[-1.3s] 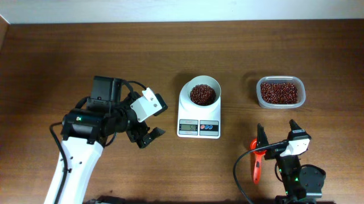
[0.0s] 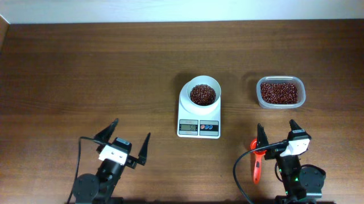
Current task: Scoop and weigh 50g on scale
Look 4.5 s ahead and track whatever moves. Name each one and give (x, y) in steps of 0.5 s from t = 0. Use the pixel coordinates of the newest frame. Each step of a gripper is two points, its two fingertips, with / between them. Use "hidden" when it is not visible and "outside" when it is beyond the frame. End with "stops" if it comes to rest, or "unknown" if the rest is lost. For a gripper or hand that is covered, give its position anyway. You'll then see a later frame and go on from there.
robot's left gripper: (117, 119)/(148, 132) (110, 121)/(140, 127) (104, 123)/(134, 125) stops
robot's right gripper: (260, 124)/(289, 120) (260, 124)/(289, 120) (260, 124)/(289, 120) (260, 124)/(289, 120) (260, 124)/(289, 120) (253, 126)/(282, 120) stops

